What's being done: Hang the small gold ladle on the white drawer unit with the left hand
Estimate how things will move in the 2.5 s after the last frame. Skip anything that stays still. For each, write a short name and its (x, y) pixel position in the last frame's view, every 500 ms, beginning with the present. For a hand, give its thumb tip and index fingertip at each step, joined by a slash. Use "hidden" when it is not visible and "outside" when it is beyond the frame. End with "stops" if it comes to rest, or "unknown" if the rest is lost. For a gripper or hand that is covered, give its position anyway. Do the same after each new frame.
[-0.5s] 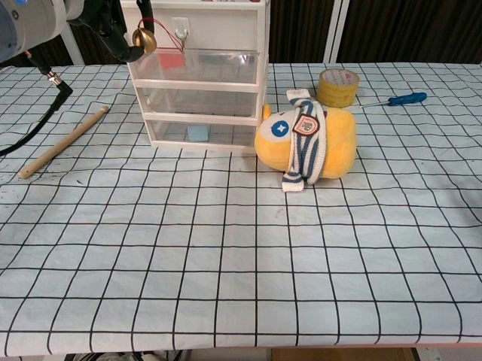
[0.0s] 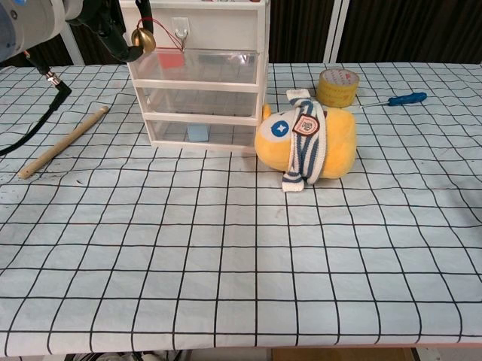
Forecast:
small gold bell with red cord: (145, 41) (148, 41) (144, 43) (148, 63) (190, 113) (180, 105)
black robot hand: (139, 51)/(149, 32) (143, 52)/(153, 32) (139, 53)/(148, 34) (130, 67)/(137, 41) (115, 92)/(124, 42) (92, 96)/(102, 35)

